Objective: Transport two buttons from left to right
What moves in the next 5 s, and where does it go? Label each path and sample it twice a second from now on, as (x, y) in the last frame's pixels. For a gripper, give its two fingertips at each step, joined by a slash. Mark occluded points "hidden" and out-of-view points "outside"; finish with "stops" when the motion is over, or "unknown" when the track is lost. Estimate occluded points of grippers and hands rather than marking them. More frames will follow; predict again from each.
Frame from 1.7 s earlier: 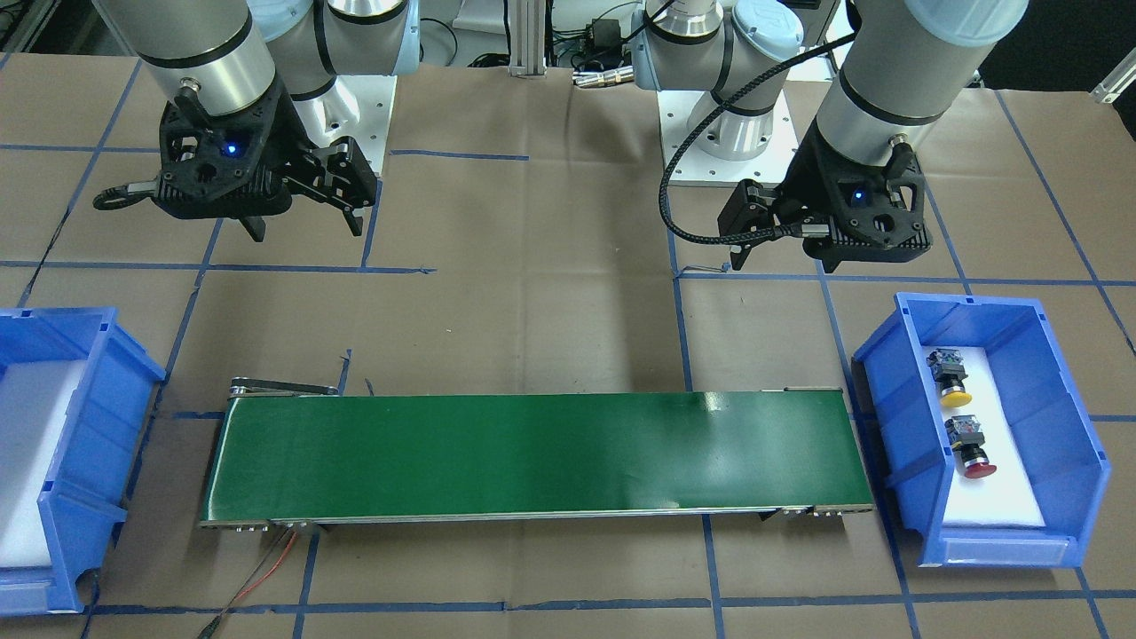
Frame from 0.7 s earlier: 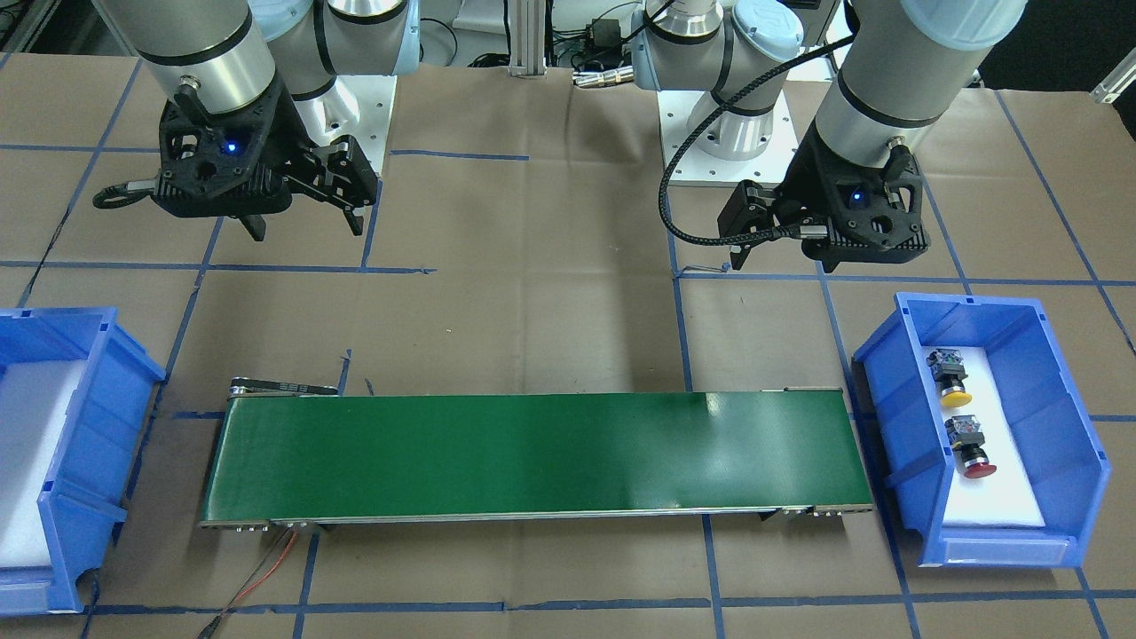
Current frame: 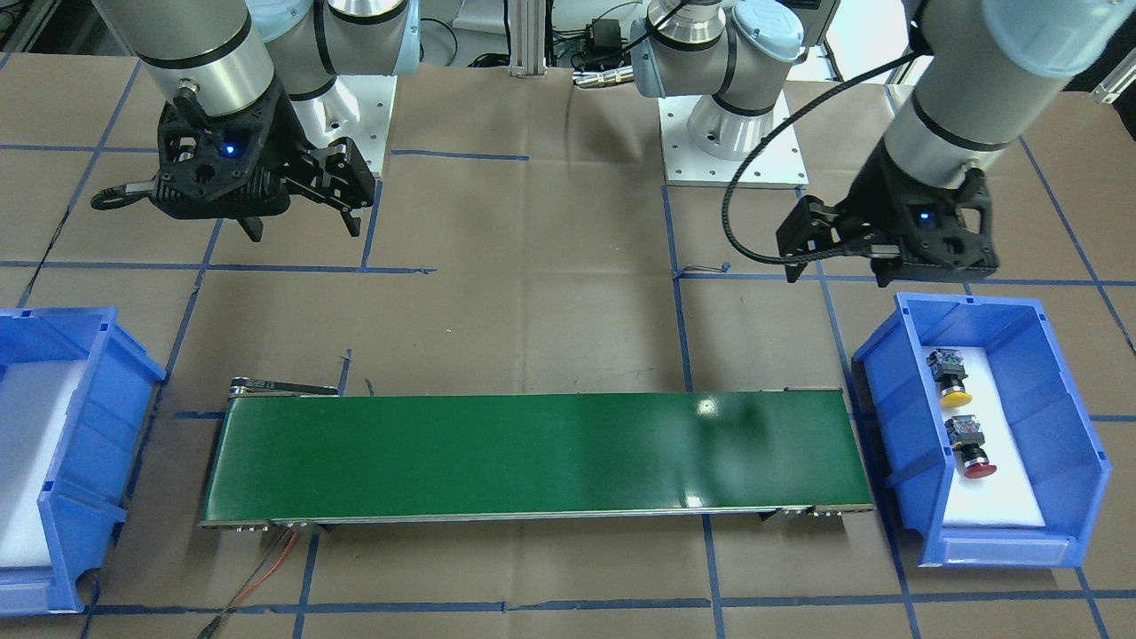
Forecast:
yellow push button: (950, 376) (950, 376) (950, 376) (950, 376) (950, 376) (950, 376) (950, 376) (950, 375) (973, 367) (1006, 357) (1026, 347)
robot's left gripper: (873, 281)/(791, 276) (1005, 289)/(928, 284) (1085, 300)/(1015, 294) (1071, 330)/(1004, 325) (1022, 357)/(959, 354) (983, 379)/(924, 377) (975, 388)/(918, 385) (966, 384)/(923, 382) (973, 381)/(947, 381) (1033, 355)/(1005, 354) (1042, 351)/(1010, 350)

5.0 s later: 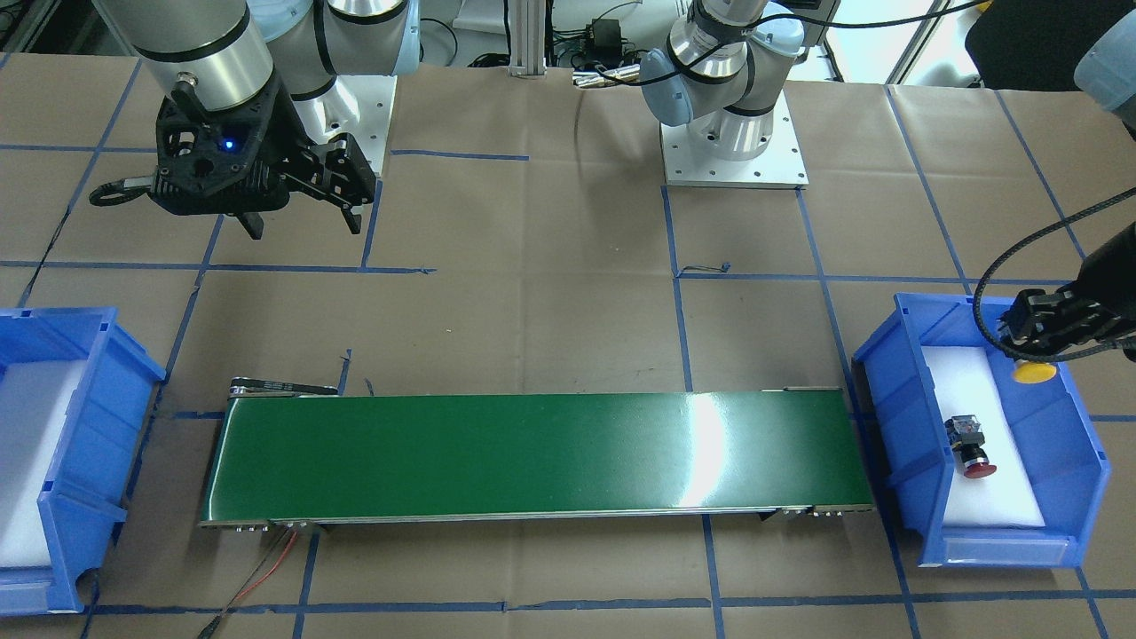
yellow push button: (1028, 346) (922, 389) (816, 431) (780, 445) (765, 447) (747, 447) (732, 447) (717, 448) (701, 449) (687, 449) (673, 449)
robot's left gripper: (1035, 353)/(1003, 352) (908, 385)/(877, 388) (814, 439)/(785, 443) (788, 445)/(760, 449) (807, 441)/(758, 448) (872, 401)/(795, 409) (978, 386)/(896, 389) (1089, 375)/(1012, 372) (1069, 388)/(1000, 386) (1039, 415)/(973, 414) (1008, 442)/(946, 441)

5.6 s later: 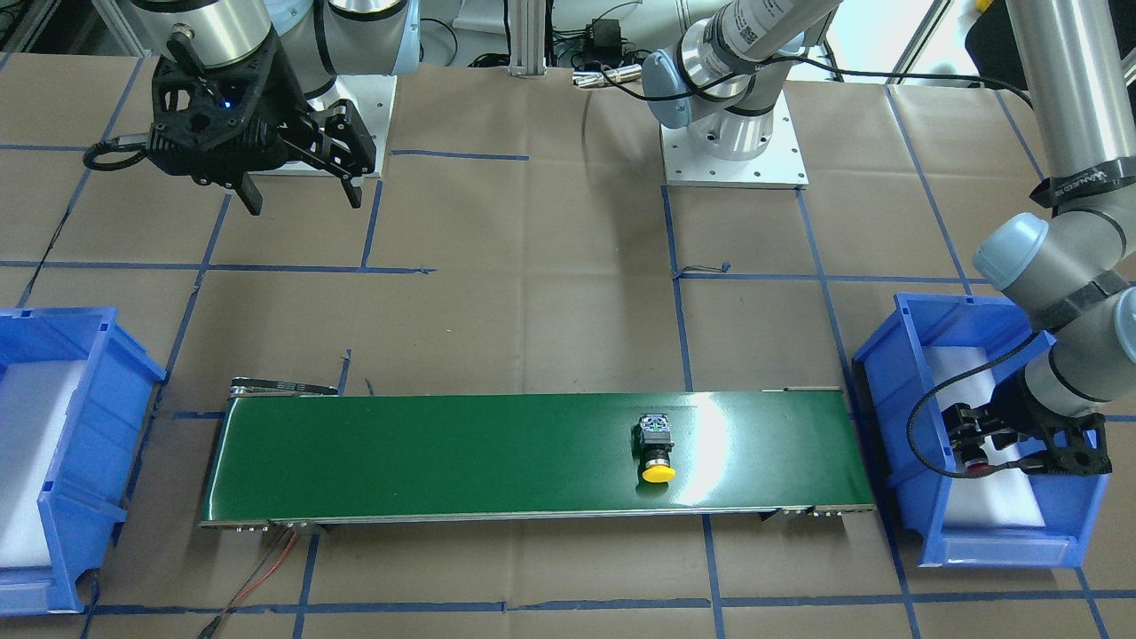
yellow push button: (657, 449) (643, 449) (629, 449) (615, 449) (601, 449) (584, 451) (567, 451) (551, 451) (534, 451) (515, 451) (497, 452)
red push button: (969, 446) (995, 441) (1020, 436) (1029, 423) (1003, 414) (890, 429) (841, 438) (808, 446) (802, 447) (796, 448) (777, 450)
robot's left gripper: (994, 444)/(934, 444) (979, 448)/(950, 447) (1008, 445)/(979, 445) (1066, 407)/(1034, 406) (1000, 413)/(967, 410) (887, 421)/(854, 418) (843, 435)/(812, 434) (817, 442)/(787, 439) (812, 445)/(782, 442) (824, 445)/(781, 441) (864, 447)/(791, 440)
robot's right gripper: (354, 202)/(263, 208) (355, 205)/(264, 212) (356, 206)/(266, 213) (357, 208)/(267, 213) (357, 208)/(267, 214) (358, 219)/(269, 225) (360, 237)/(270, 243) (359, 270)/(269, 277) (362, 320)/(273, 326) (365, 346)/(279, 351) (366, 358)/(282, 361)

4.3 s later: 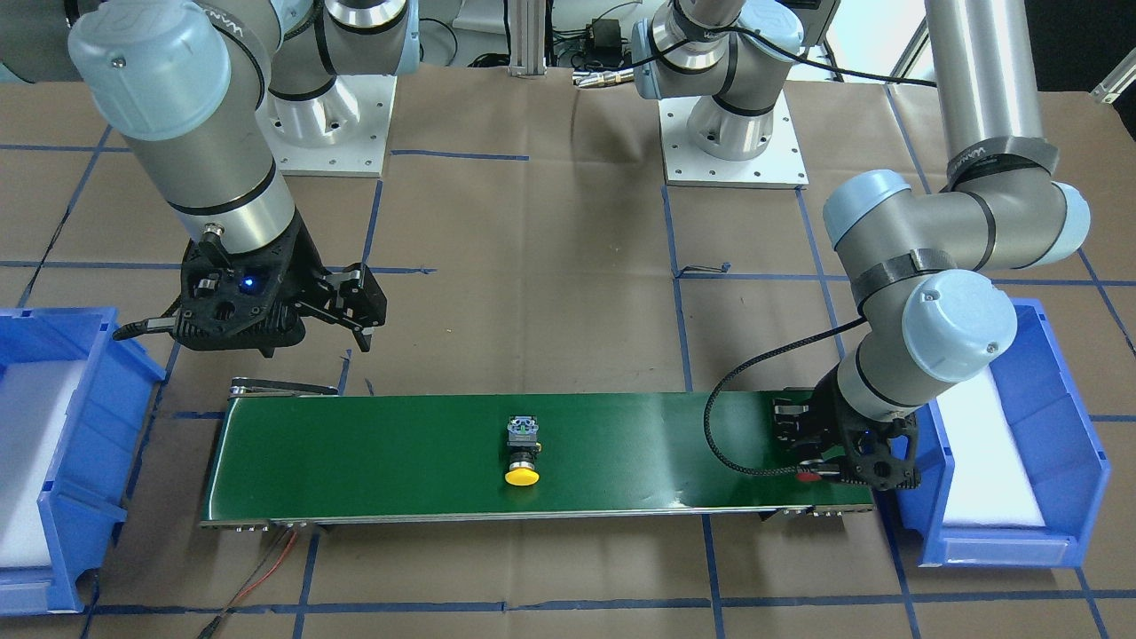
yellow push button: (522, 451) (503, 452) (485, 452) (467, 453) (450, 453) (431, 453) (413, 453) (394, 454) (376, 454) (359, 455) (345, 456)
red push button: (802, 447) (784, 450) (765, 452) (748, 453) (730, 453) (714, 454) (697, 455) (679, 455) (661, 456) (646, 456) (628, 456)
robot's left gripper: (814, 445)/(784, 442) (854, 447)/(783, 440) (883, 434)/(805, 426) (885, 358)/(802, 348) (836, 280)/(754, 269) (819, 251)/(739, 241) stops
robot's right gripper: (364, 342)/(276, 347) (369, 352)/(285, 356) (361, 363)/(277, 365) (364, 368)/(281, 370) (367, 373)/(284, 375) (371, 389)/(290, 391) (379, 424)/(302, 424) (389, 437)/(315, 435) (391, 435)/(318, 432) (396, 436)/(326, 433) (375, 442)/(340, 441)

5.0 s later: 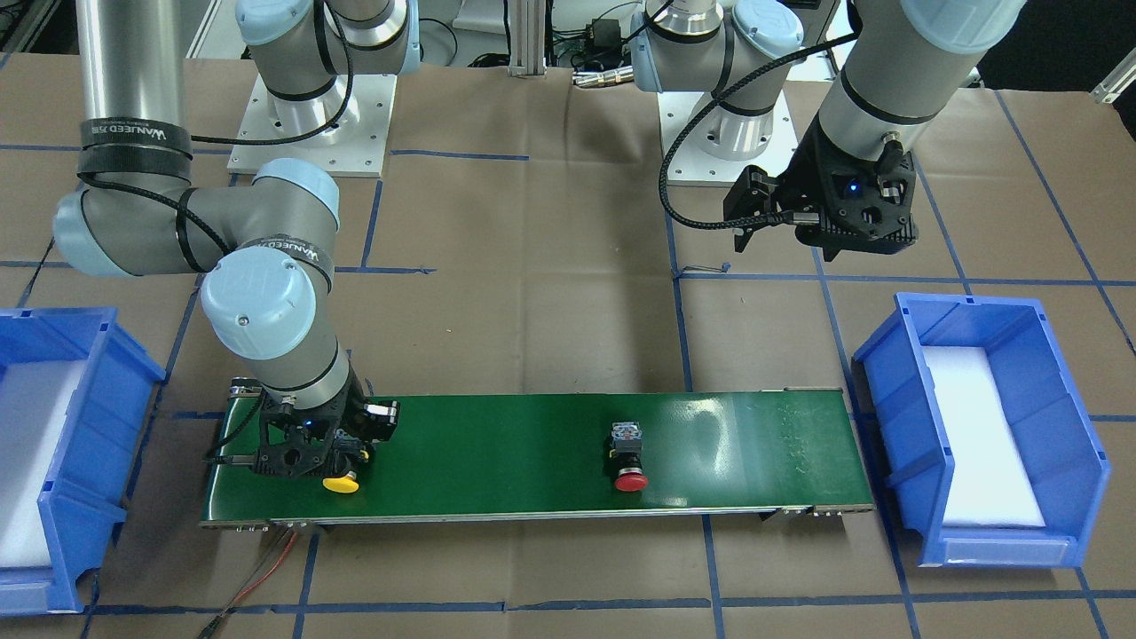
yellow push button: (344, 456) (186, 443) (64, 432) (38, 428) (12, 424) (26, 416) (41, 408) (55, 401) stops
red push button: (627, 456) (609, 456) (591, 456) (573, 457) (554, 458) (536, 459) (517, 459) (499, 460) (480, 460) (460, 460) (442, 460)
robot's right gripper: (374, 442)/(340, 441) (312, 443)/(277, 440) (59, 410)/(17, 408) outside (39, 411)/(3, 414) (83, 397)/(51, 400) (87, 387)/(49, 390) (93, 385)/(19, 389) outside outside (136, 373)/(32, 369)

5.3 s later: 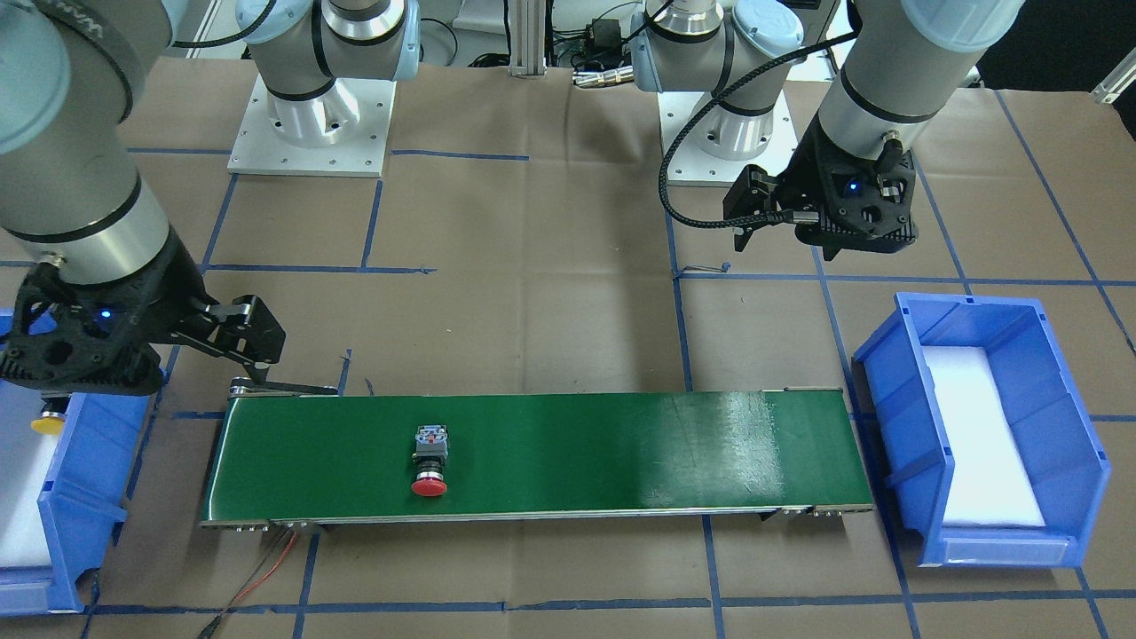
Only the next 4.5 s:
red push button: (430, 460) (412, 460) (394, 461) (376, 462) (359, 462) (342, 463) (295, 462) (247, 461) hidden hidden
robot's right gripper: (254, 374)/(154, 368) (308, 401)/(213, 398) (336, 436)/(250, 434) (356, 457)/(277, 455) (371, 455)/(296, 450) (376, 453)/(307, 448) (352, 454)/(317, 453) (264, 451)/(228, 448) (9, 431)/outside outside

